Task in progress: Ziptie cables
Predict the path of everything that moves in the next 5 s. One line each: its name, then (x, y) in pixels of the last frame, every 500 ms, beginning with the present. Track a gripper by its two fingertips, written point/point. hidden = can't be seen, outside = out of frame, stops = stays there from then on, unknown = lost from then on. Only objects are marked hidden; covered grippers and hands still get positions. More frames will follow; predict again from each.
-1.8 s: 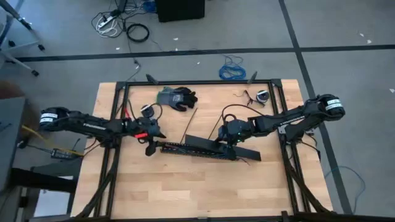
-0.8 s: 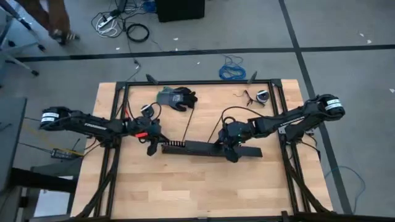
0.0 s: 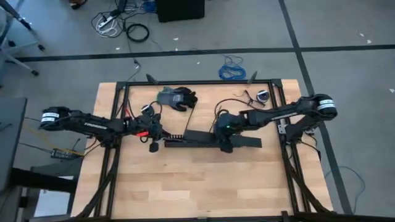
left gripper: (172, 134)/(171, 136) (170, 134)/(169, 136) (170, 133)/(169, 135) (170, 132)/(170, 134) (170, 132)/(170, 134) (170, 132)/(170, 134) (170, 131)/(169, 134) (170, 131)/(169, 135) (172, 130)/(169, 137) (178, 132)/(173, 139) (184, 136)/(179, 141)

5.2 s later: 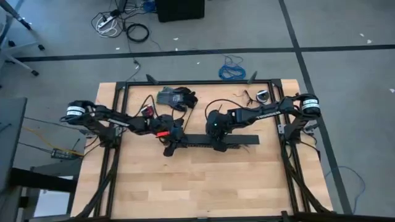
black zip tie: (217, 119) (217, 119) (215, 119) (213, 120) (211, 120) (209, 121) stops
right gripper: (212, 134)/(212, 144) (212, 134)/(212, 144) (211, 136)/(211, 146) (211, 136)/(211, 146) (211, 137)/(212, 147) (212, 137)/(213, 147) (212, 137)/(214, 147) (212, 137)/(214, 147) (226, 135)/(228, 145) (240, 132)/(243, 143) (251, 131)/(254, 142)

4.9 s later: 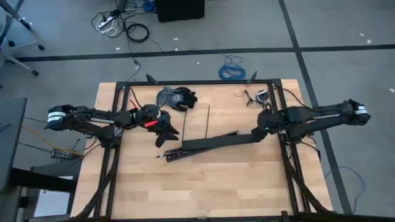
flat black duct cover: (221, 141) (221, 141) (218, 142) (214, 143) (212, 143) (211, 143) (208, 145) (206, 146) (204, 145) (200, 145) (197, 145)
slotted black cable duct: (202, 146) (202, 146) (200, 147) (196, 147) (194, 148) (193, 148) (190, 149) (188, 149) (186, 148) (182, 148) (179, 148)
bundle of thin colored wires: (202, 146) (202, 146) (200, 147) (196, 147) (195, 148) (193, 148) (191, 149) (189, 150) (187, 149) (183, 149) (180, 149)
black zip tie: (185, 125) (185, 125) (182, 125) (179, 125) (178, 126) (176, 126) (170, 126) (166, 126) (163, 126) stops
black zip tie: (207, 122) (207, 122) (205, 122) (201, 123) (200, 122) (198, 122) (195, 124) (192, 124) (188, 124) (183, 124) (182, 125)
right gripper: (251, 131)/(254, 142) (250, 132)/(253, 143) (248, 134)/(251, 144) (244, 134)/(246, 145) (243, 134)/(245, 145) (242, 135)/(244, 146) (244, 138)/(246, 146) (246, 141)/(247, 144) (242, 139)/(243, 142) (238, 138)/(239, 140) (236, 138)/(237, 140)

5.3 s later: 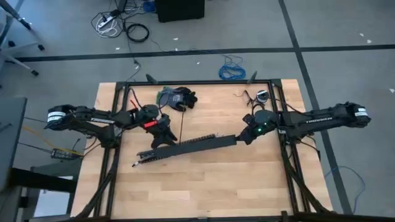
flat black duct cover: (196, 146) (195, 144) (195, 142) (195, 141) (196, 138) (197, 133) (198, 132) (199, 131) (197, 131) (202, 125) (200, 134)
slotted black cable duct: (178, 149) (177, 147) (177, 146) (177, 145) (178, 142) (180, 138) (181, 138) (181, 137) (181, 136) (180, 134) (183, 138)
bundle of thin colored wires: (179, 149) (179, 148) (178, 146) (178, 145) (179, 143) (181, 139) (182, 138) (183, 138) (183, 136) (182, 135) (184, 138)
black zip tie: (160, 127) (159, 126) (158, 125) (157, 124) (155, 123) (158, 120) (159, 121) (160, 121) (160, 120) (159, 119) (163, 120)
black zip tie: (181, 126) (181, 124) (180, 122) (180, 121) (182, 119) (184, 117) (185, 116) (186, 115) (185, 114) (183, 112) (189, 115)
left gripper: (177, 139)/(175, 145) (178, 139)/(175, 144) (179, 138)/(175, 144) (181, 138)/(177, 144) (178, 140)/(173, 145) (168, 140)/(162, 145) (165, 140)/(161, 145) (162, 141)/(160, 145) (162, 140)/(160, 144) stops
right gripper: (235, 138)/(235, 140) (234, 135)/(235, 138) (234, 133)/(234, 136) (233, 132)/(234, 134) (234, 128)/(235, 130) (235, 122)/(236, 124) (236, 121)/(237, 123) (237, 120)/(238, 121) (235, 118)/(236, 120) (240, 117)/(241, 118) (236, 120)/(237, 122)

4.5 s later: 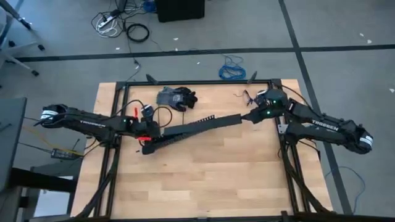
flat black duct cover: (202, 125) (200, 134) (198, 141) (195, 139) (195, 139) (195, 139) (197, 137) (204, 133) (212, 129) (216, 139) (216, 140)
slotted black cable duct: (180, 134) (183, 138) (185, 140) (185, 137) (185, 137) (185, 138) (186, 138) stops
bundle of thin colored wires: (182, 135) (184, 138) (186, 140) (187, 137) (187, 137) (187, 138) (188, 138) (189, 138) stops
black zip tie: (159, 119) (163, 120) (166, 121) (164, 121) (164, 121) (165, 121) (165, 121) (168, 119) (170, 117) (172, 119) (173, 118)
black zip tie: (183, 112) (189, 115) (193, 117) (191, 115) (191, 115) (191, 115) (192, 115) (196, 114) (200, 113) (202, 116) (202, 117)
left gripper: (162, 138)/(160, 141) (163, 138)/(161, 141) (164, 138)/(162, 141) (164, 138)/(162, 141) (164, 138)/(163, 141) (164, 138)/(163, 141) (165, 137)/(164, 140) (166, 135)/(165, 138) (168, 133)/(167, 136) stops
right gripper: (240, 117)/(241, 118) (236, 120)/(237, 122) (232, 126)/(233, 127) (228, 135)/(228, 138) (227, 128)/(228, 134) (227, 130)/(228, 136) (229, 131)/(230, 137) (239, 130)/(240, 135) (248, 130)/(251, 133) (249, 135)/(252, 137) (248, 136)/(251, 138)

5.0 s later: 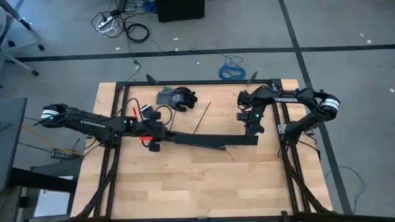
flat black duct cover: (216, 140) (214, 136) (213, 133) (211, 133) (210, 132) (207, 137) (207, 135) (211, 130) (212, 126) (214, 117) (214, 114)
left gripper: (170, 132)/(169, 136) (172, 132)/(171, 137) (173, 131)/(171, 137) (173, 131)/(171, 136) (173, 130)/(170, 135) (173, 135)/(171, 138) (174, 132)/(172, 135) (177, 127)/(175, 129) (177, 125)/(176, 126) (178, 119)/(177, 121) (178, 118)/(177, 120)
right gripper: (248, 136)/(251, 138) (247, 133)/(250, 136) (245, 130)/(248, 133) (243, 129)/(247, 132) (242, 128)/(246, 131) (231, 122)/(245, 125) (224, 127)/(239, 132) (220, 126)/(225, 135) (211, 122)/(214, 132) (206, 113)/(209, 123) (206, 111)/(209, 121)

